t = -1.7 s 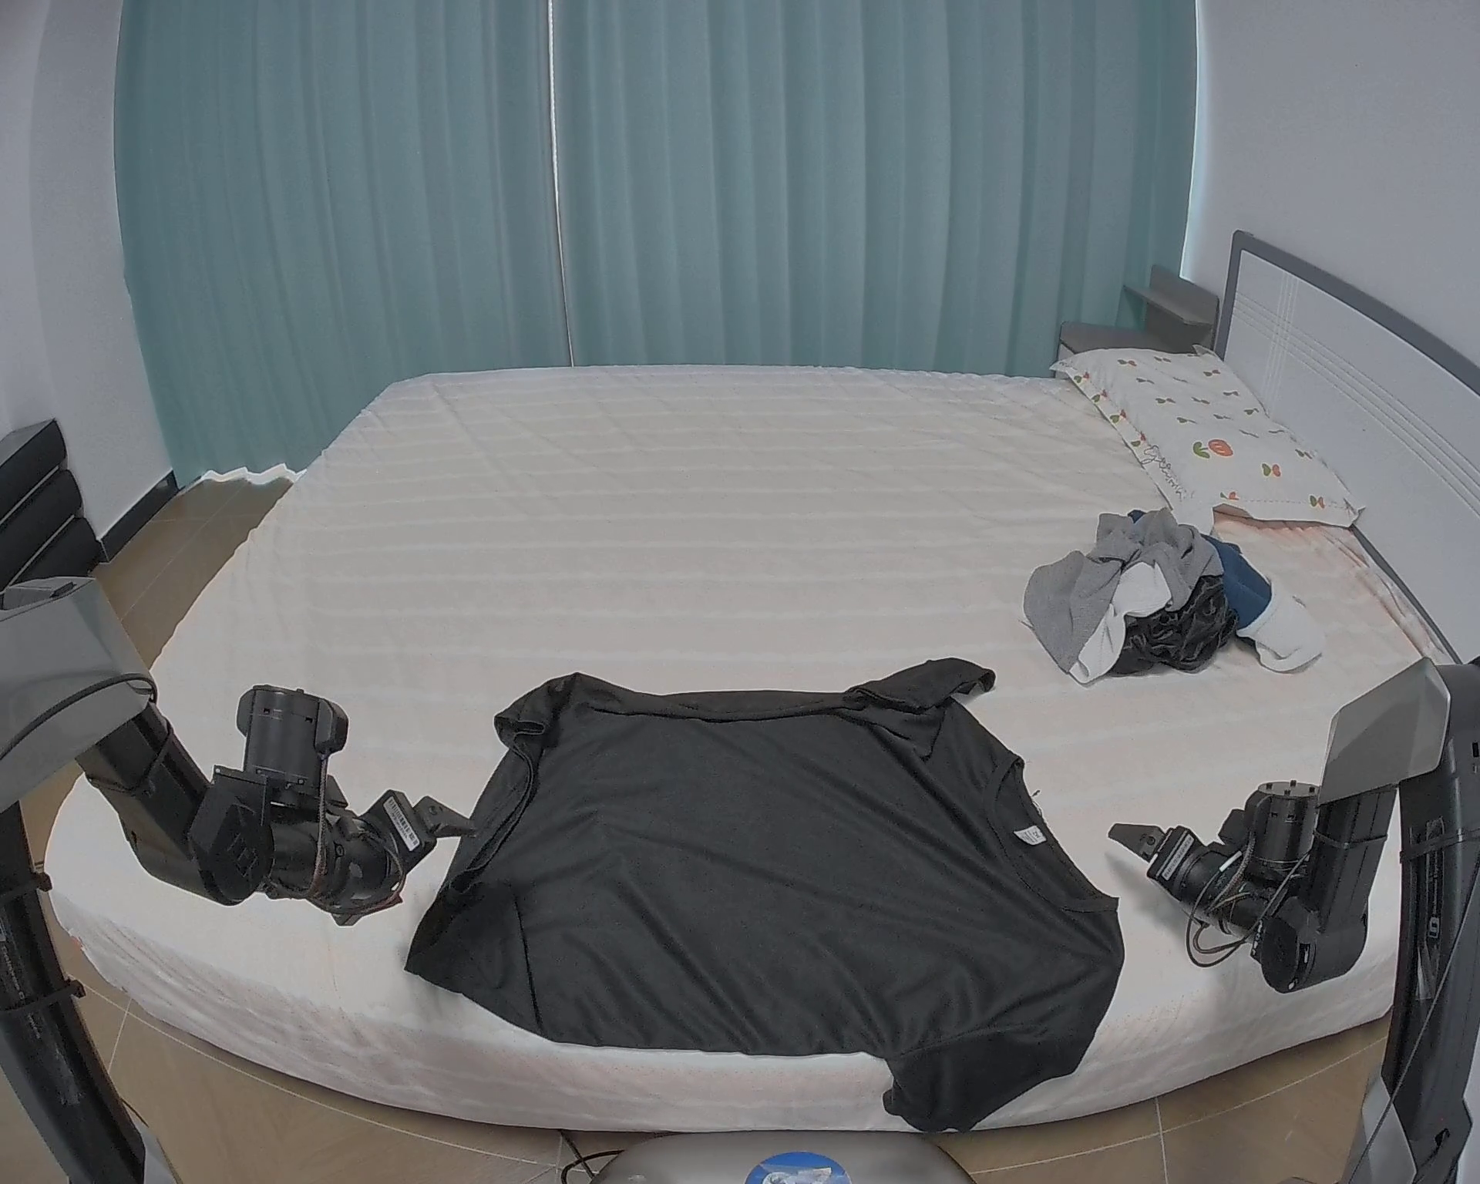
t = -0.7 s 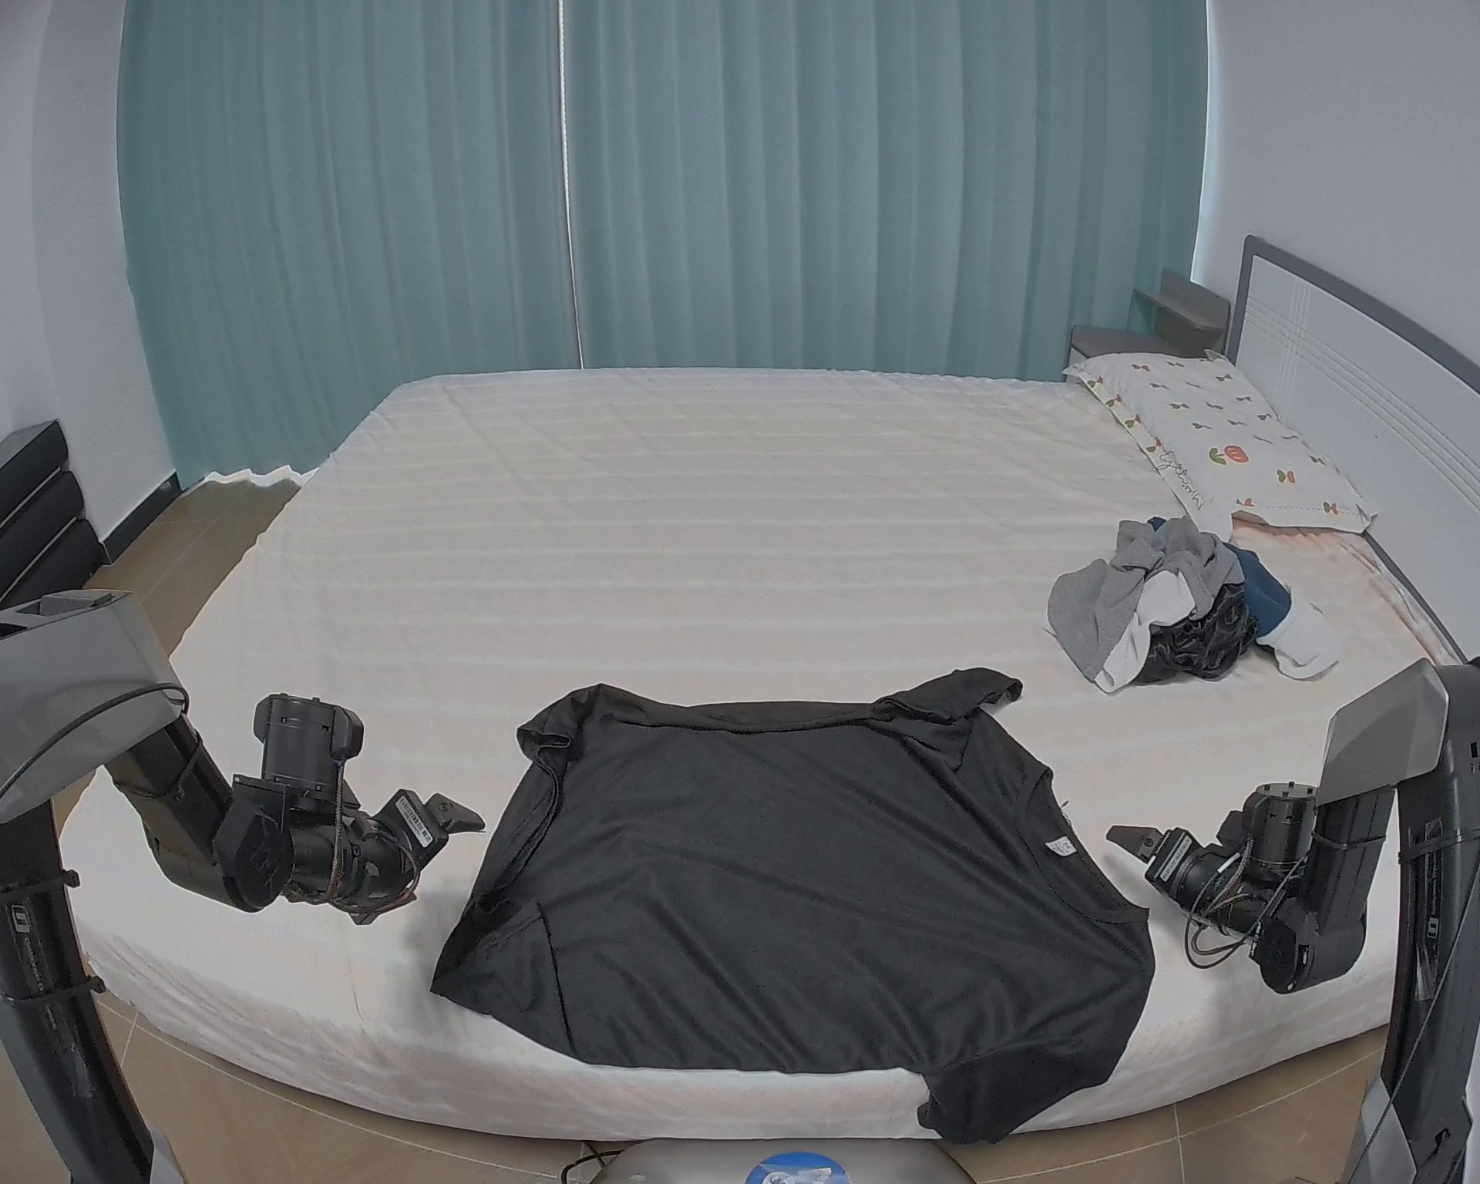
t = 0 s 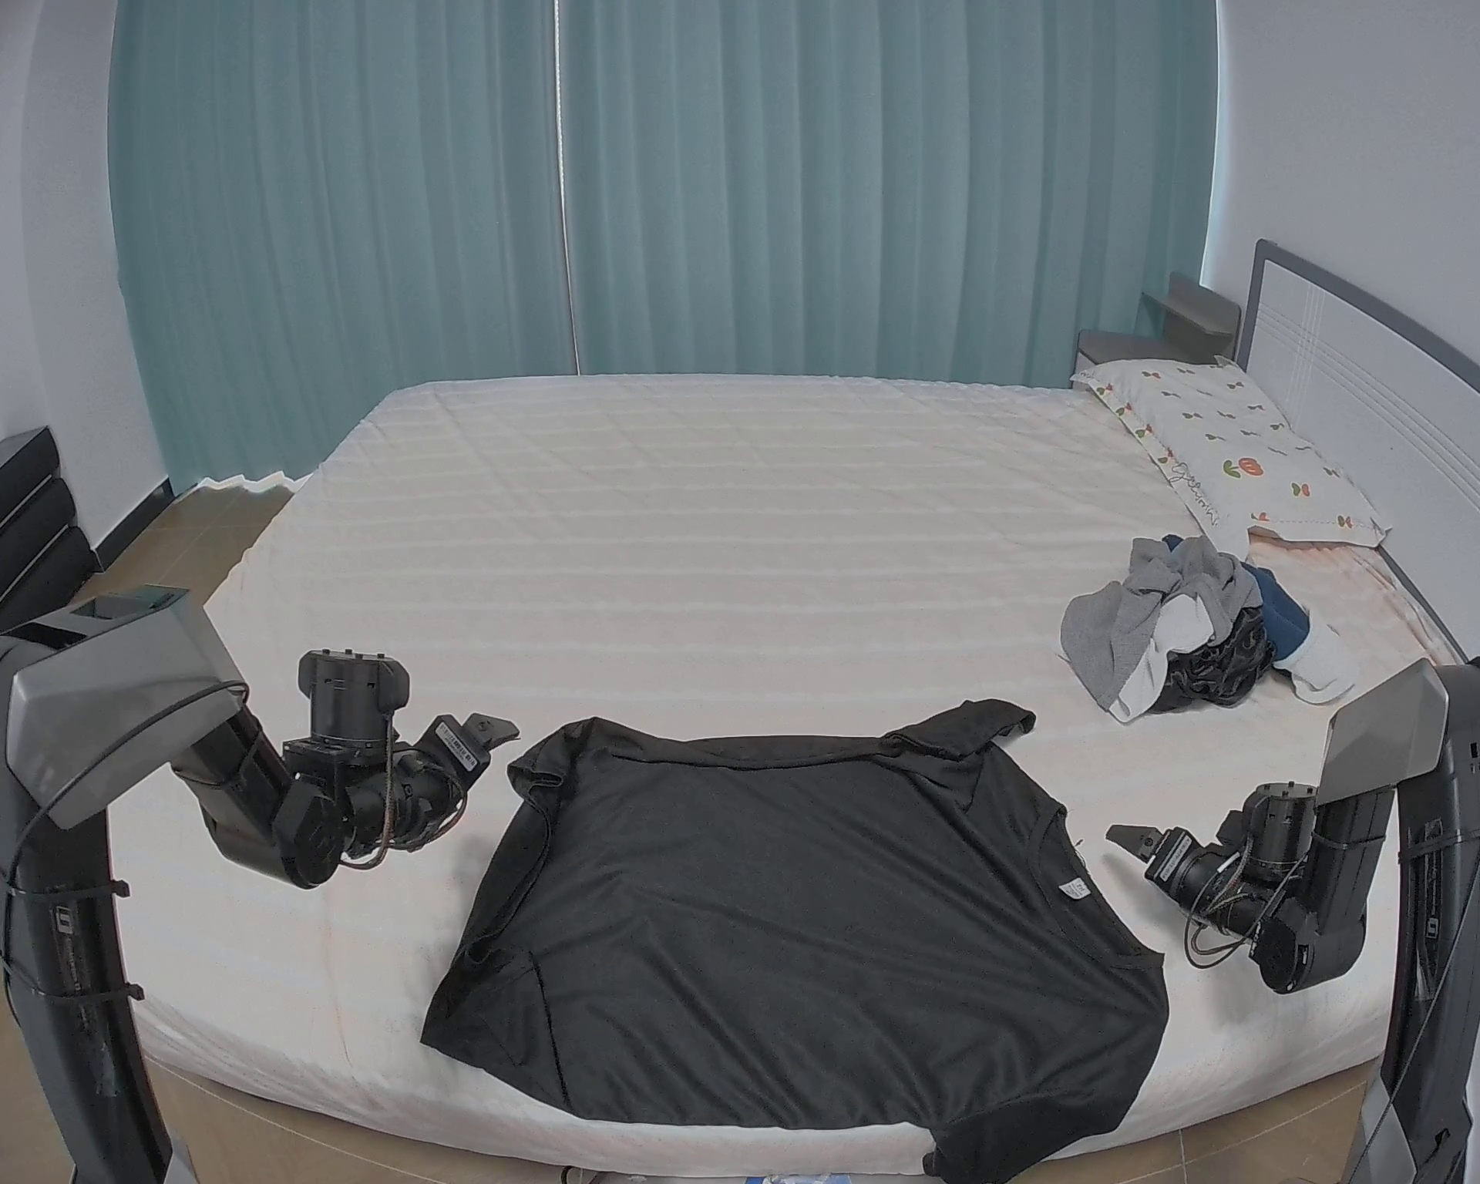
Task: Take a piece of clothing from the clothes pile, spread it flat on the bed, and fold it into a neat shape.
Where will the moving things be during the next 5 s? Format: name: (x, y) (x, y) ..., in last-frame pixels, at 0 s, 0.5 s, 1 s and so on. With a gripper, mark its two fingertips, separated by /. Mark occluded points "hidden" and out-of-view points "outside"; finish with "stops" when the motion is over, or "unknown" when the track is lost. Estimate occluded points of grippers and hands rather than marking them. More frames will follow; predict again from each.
black T-shirt: (812, 937) (812, 937) (812, 937) (808, 935) (799, 931) (795, 930) (793, 931) (793, 927) (793, 886) (793, 853) (793, 844)
robot's left gripper: (455, 803)/(515, 731) (499, 754)/(556, 689) (495, 779)/(553, 718) (527, 754)/(530, 751) (490, 705)/(493, 701) (476, 704)/(479, 700) (451, 726)/(496, 669) (436, 767)/(486, 703) (430, 805)/(486, 737) (453, 888)/(519, 826) (478, 868)/(548, 813)

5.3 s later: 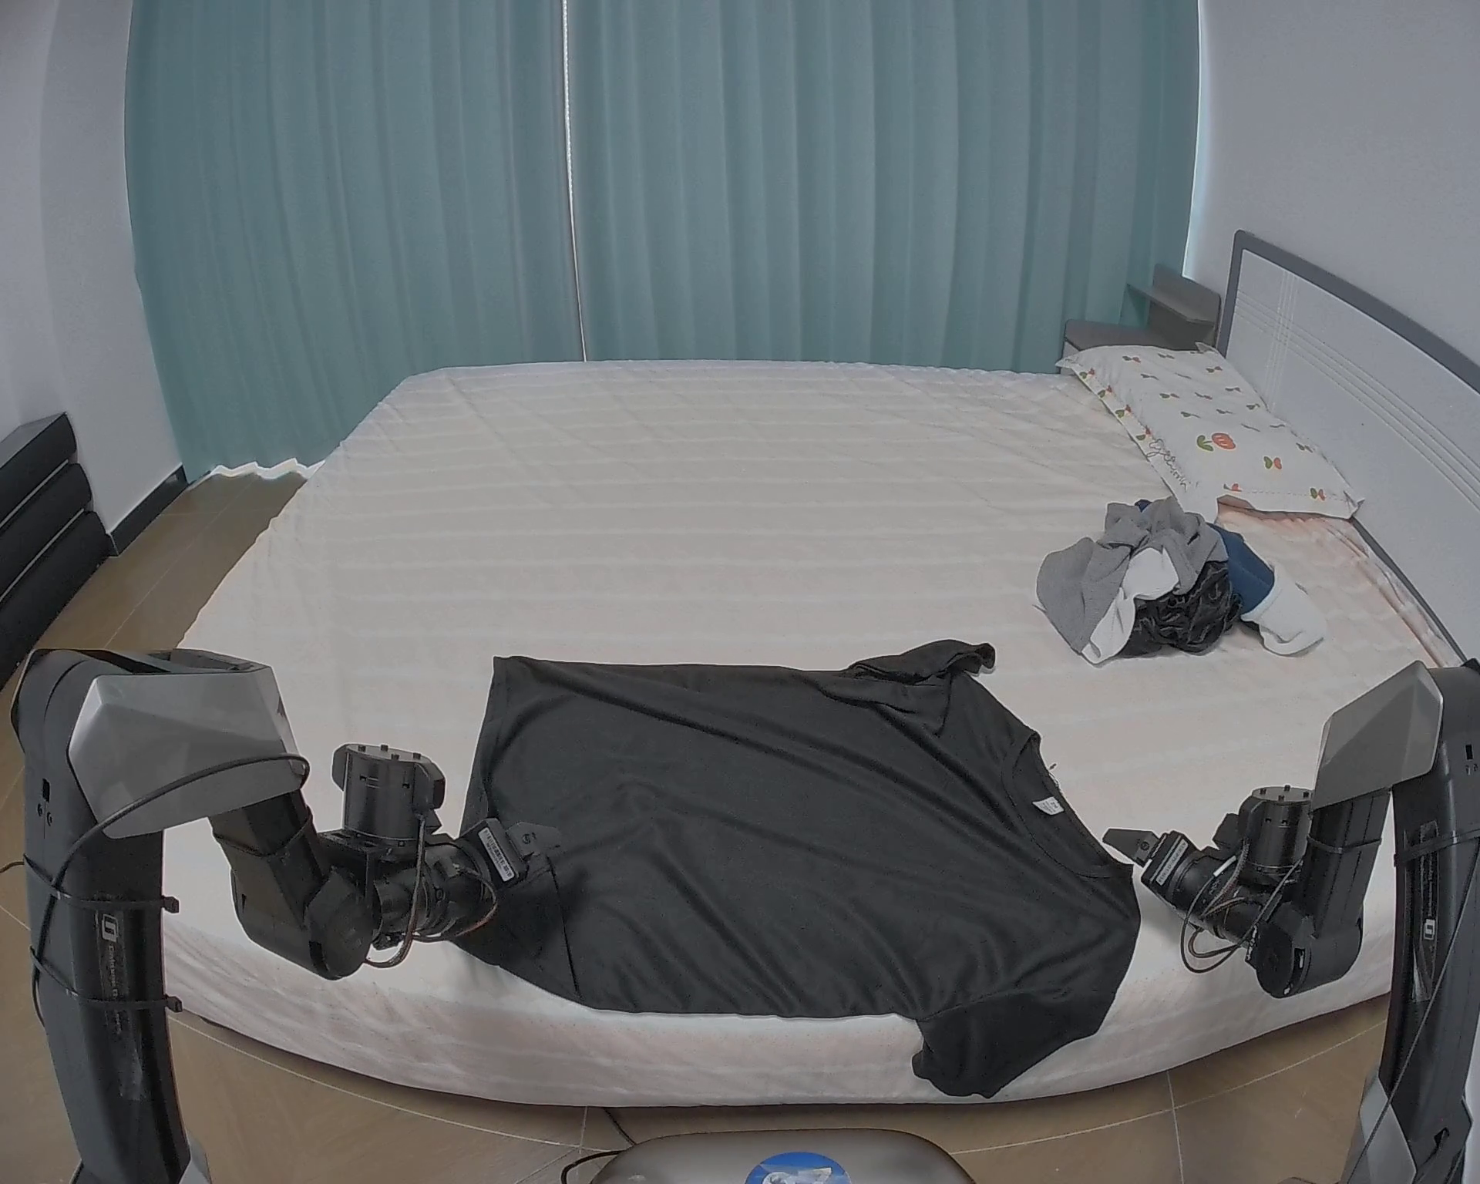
black T-shirt: (793, 844) (795, 844) (793, 845) (789, 847) (786, 849) (786, 849) (788, 853) (790, 861) (786, 863) (784, 863) (801, 880)
robot's left gripper: (482, 884)/(556, 836) (497, 888)/(532, 868) (477, 914)/(481, 912) (434, 963)/(440, 962) (423, 976)/(428, 975) (424, 978)/(429, 978) (418, 984)/(424, 983) (406, 989)/(412, 988) (366, 961)/(460, 955) (376, 905)/(455, 866) (382, 898)/(459, 854)
robot's right gripper: (1113, 830)/(1161, 876) (1113, 831)/(1161, 876) (1113, 831)/(1161, 876) (1113, 831)/(1161, 877) (1096, 852)/(1147, 896) (1065, 898)/(1127, 927) (1116, 952)/(1120, 952) (1124, 969)/(1129, 970) (1105, 906)/(1173, 924) (1121, 849)/(1181, 881) (1122, 833)/(1182, 867)

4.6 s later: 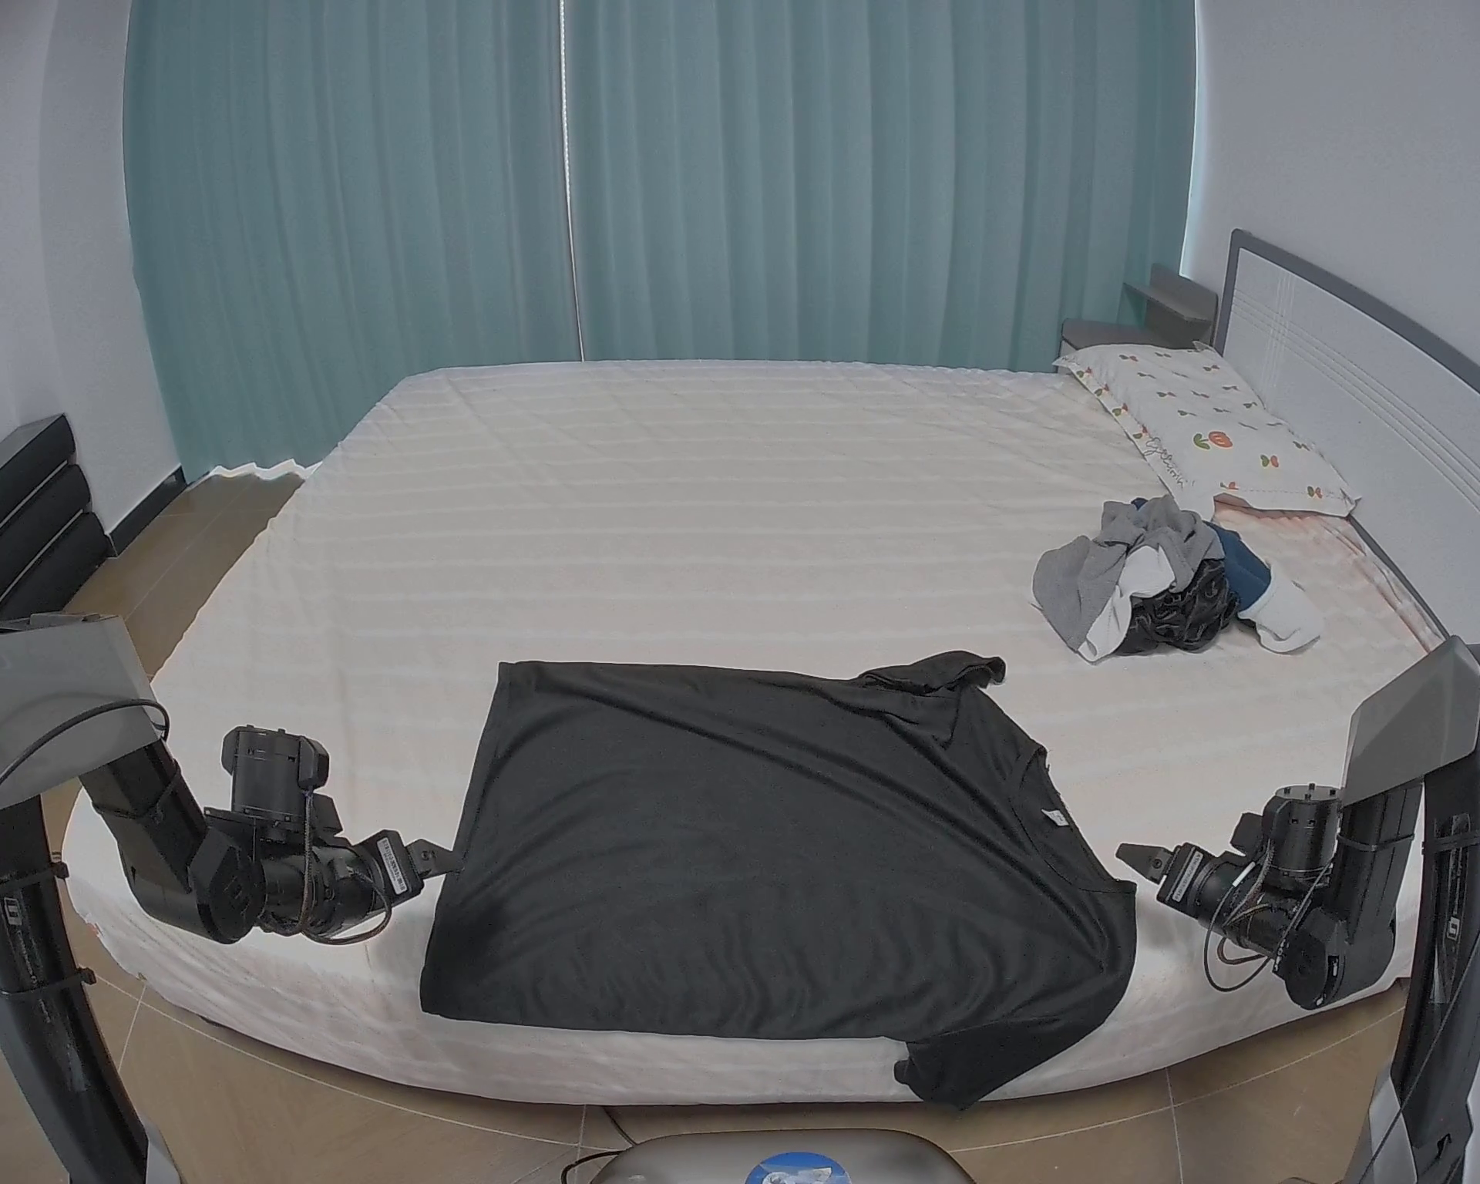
black T-shirt: (784, 863) (806, 884) (820, 918) (823, 949) (823, 950) (830, 937) stops
robot's left gripper: (376, 901)/(455, 862) (386, 898)/(460, 850) (412, 894)/(482, 838) (422, 887)/(485, 824) stops
robot's right gripper: (1122, 845)/(1182, 877) (1124, 822)/(1183, 858) (1069, 772)/(1131, 812) (998, 710)/(1065, 753) (974, 696)/(1035, 747) (1004, 643)/(1007, 646) (1003, 608)/(1007, 611) (988, 605)/(1051, 651) (1008, 676)/(1069, 721) (1012, 693)/(1070, 740) (1055, 719)/(1058, 721)

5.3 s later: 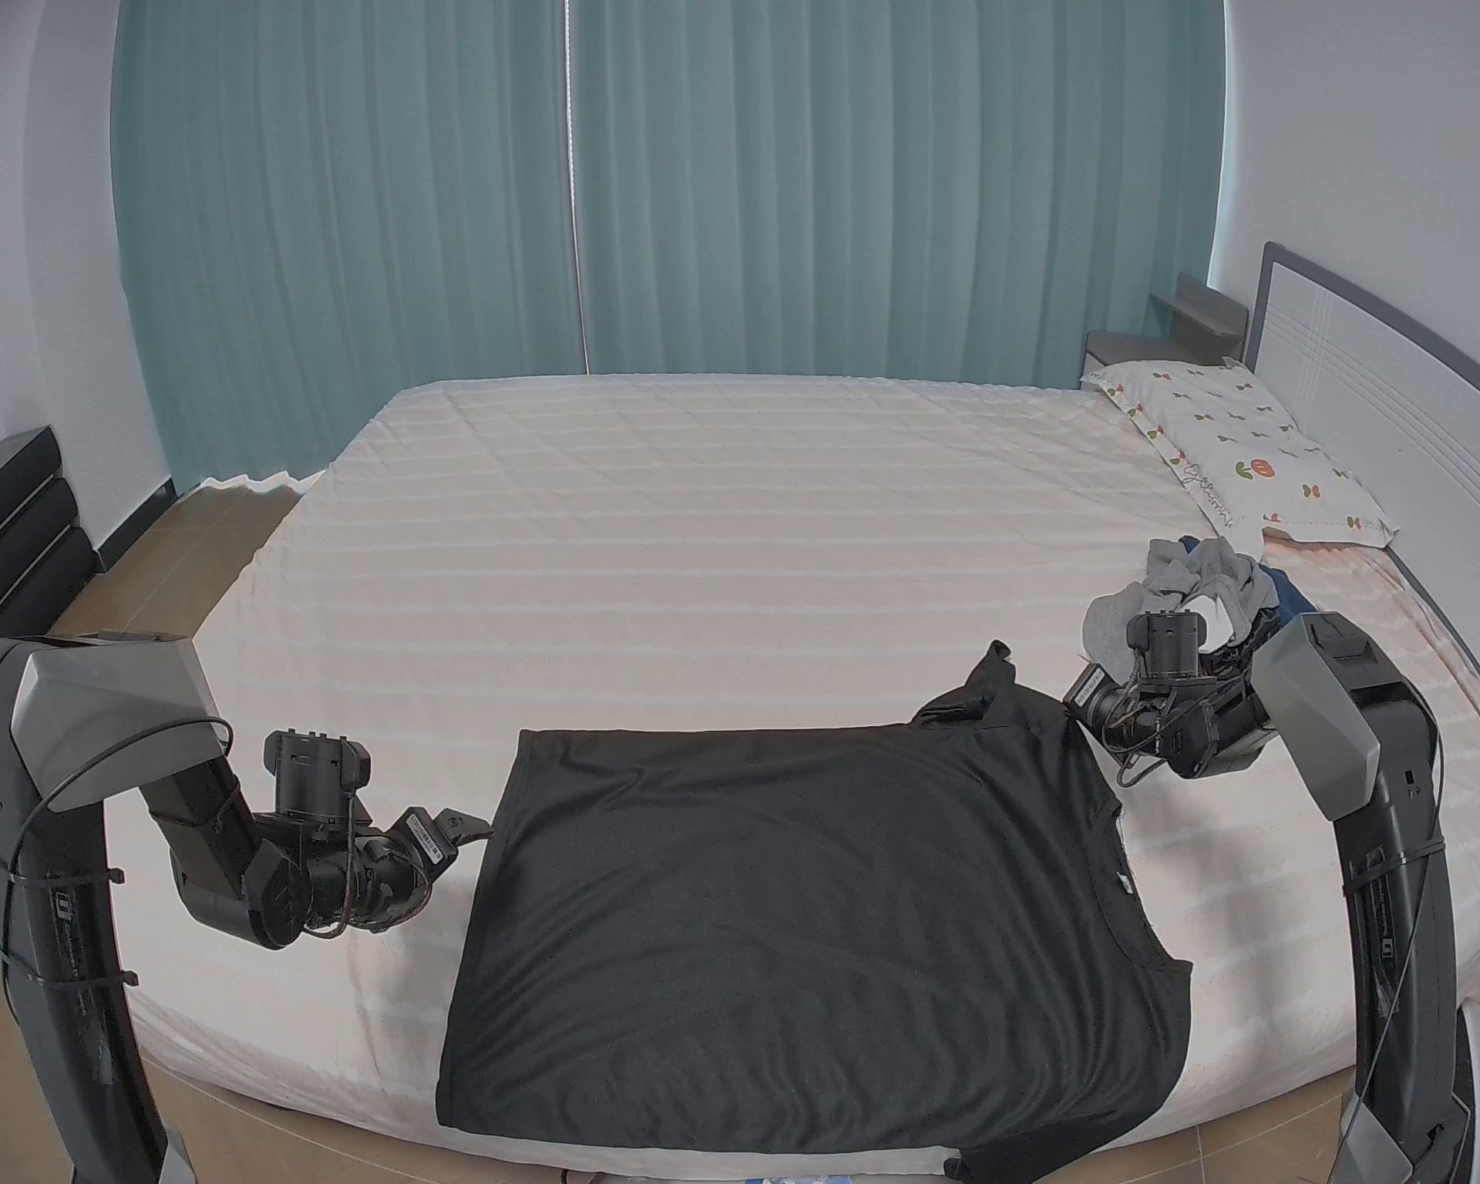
black T-shirt: (830, 934) (836, 932) (836, 932) (835, 932) (835, 932) (835, 932) (835, 931) (835, 930) (835, 930) (835, 922) (834, 882)
robot's right gripper: (1074, 702)/(1077, 705) (1105, 697)/(1107, 700) (1088, 688)/(1117, 721) (1004, 648)/(1057, 709) (951, 662)/(1011, 718) (965, 680)/(995, 708) (964, 632)/(967, 635) (918, 650)/(949, 667) (925, 589)/(990, 630) (1010, 630)/(1071, 679) (1073, 688)/(1129, 745)

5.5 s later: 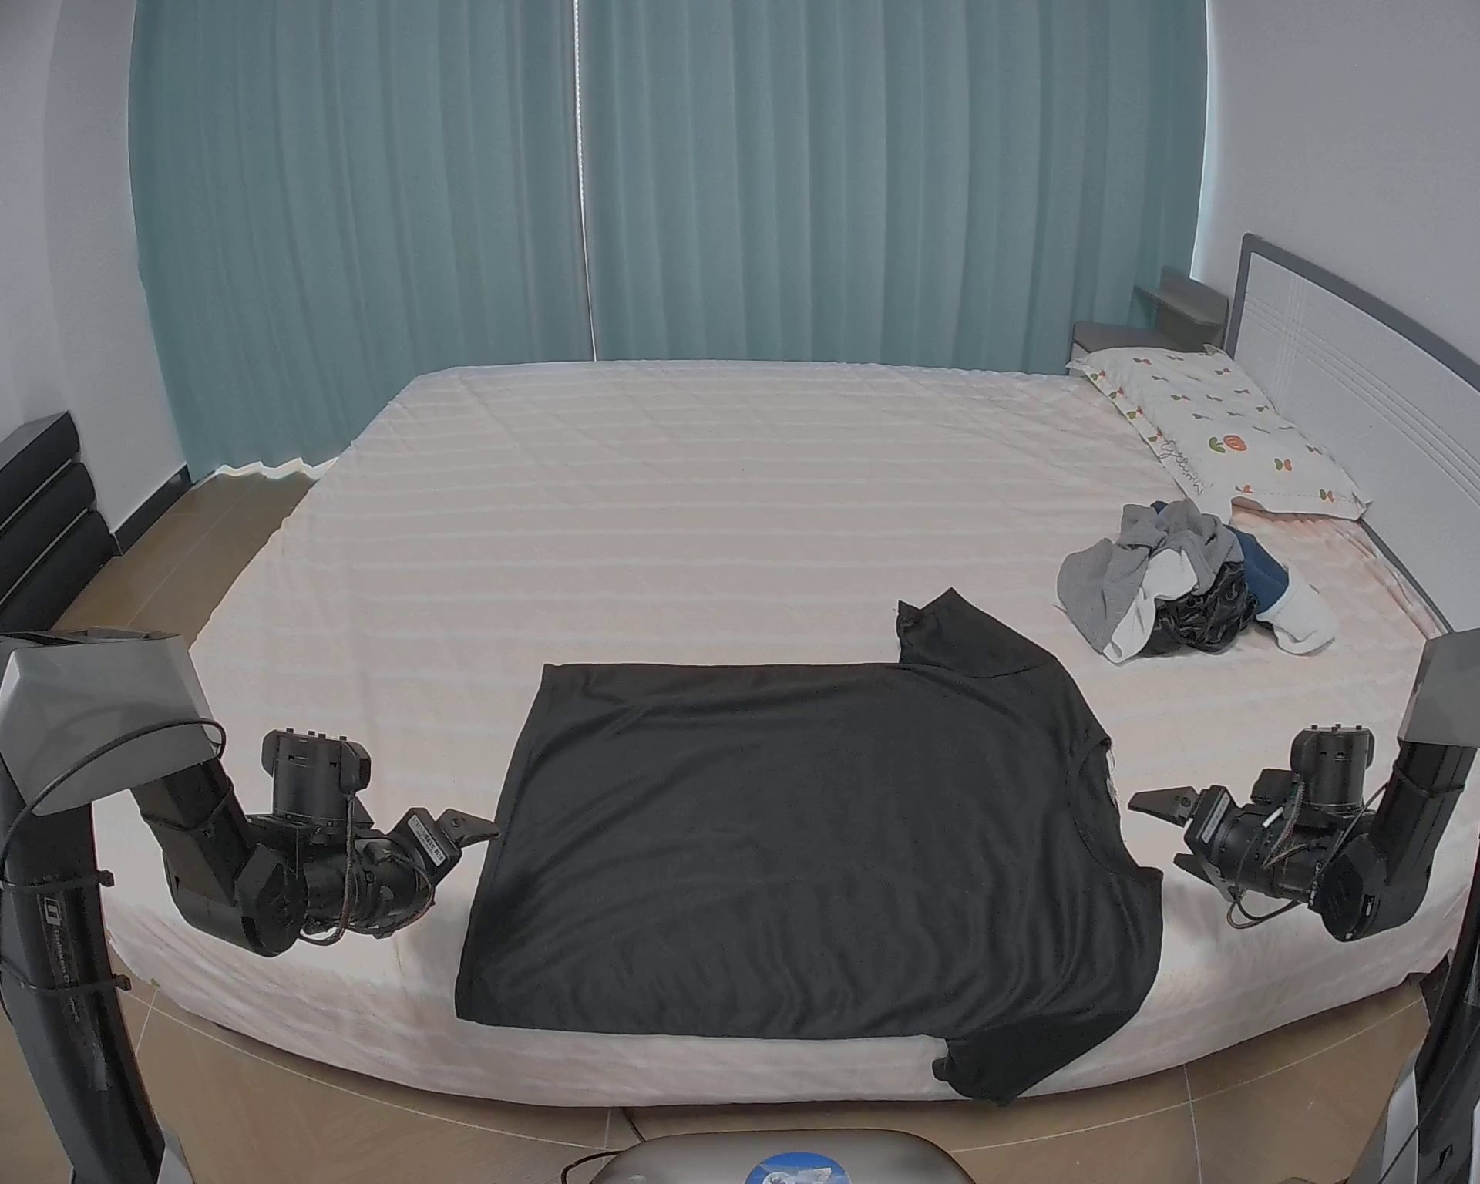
black T-shirt: (832, 842) (828, 819) (828, 819) (828, 819) (828, 819) (828, 819) (828, 819) (830, 819) (831, 818) (833, 813) (834, 805)
robot's left gripper: (432, 896)/(494, 830) (443, 914)/(512, 858) (440, 960)/(527, 948) (458, 952)/(551, 955) (465, 968)/(558, 973) (461, 964)/(556, 973) (466, 962)/(561, 972) (508, 970)/(513, 971) (501, 958)/(507, 958) (507, 917)/(511, 915) (505, 910)/(509, 908)
robot's right gripper: (1136, 795)/(1179, 851) (1131, 860)/(1182, 900) (1118, 883)/(1169, 921) (1111, 890)/(1162, 928) (1108, 895)/(1160, 932) (1107, 896)/(1159, 933) (1105, 897)/(1157, 934) (1105, 894)/(1157, 930) (1104, 894)/(1157, 930) (1100, 869)/(1157, 904) (1115, 861)/(1140, 876)

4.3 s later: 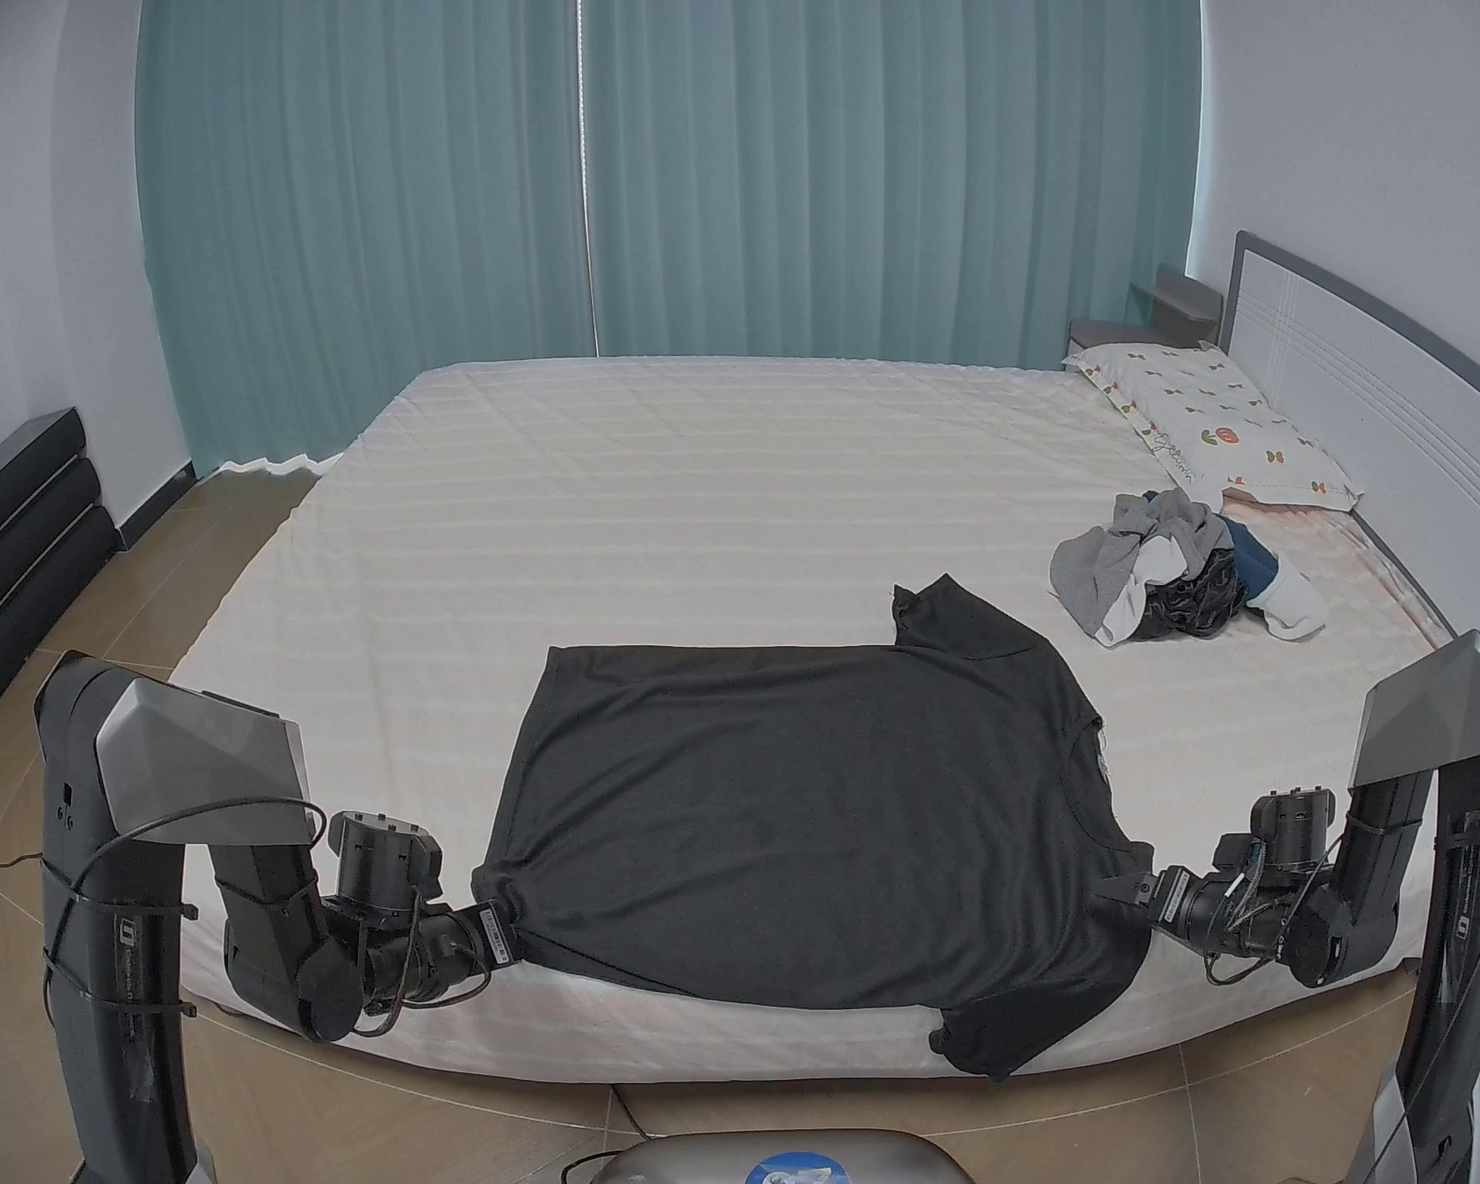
robot's left gripper: (504, 931)/(509, 930) (505, 910)/(509, 908) (505, 909)/(509, 906) (505, 908)/(509, 905) (505, 908)/(509, 905) (505, 908)/(509, 906) (505, 908)/(509, 905) (505, 908)/(509, 905) (504, 906)/(508, 903) (486, 892)/(490, 889) (465, 927)/(470, 926)
robot's right gripper: (1102, 881)/(1159, 916) (1098, 863)/(1155, 897) (1129, 823)/(1132, 825) (1128, 752)/(1131, 754) (1112, 766)/(1167, 808) (1108, 859)/(1165, 884) (1078, 892)/(1137, 908) (1068, 897)/(1119, 912) (1110, 914)/(1113, 916) (1166, 905)/(1169, 906) (1166, 929)/(1169, 929)

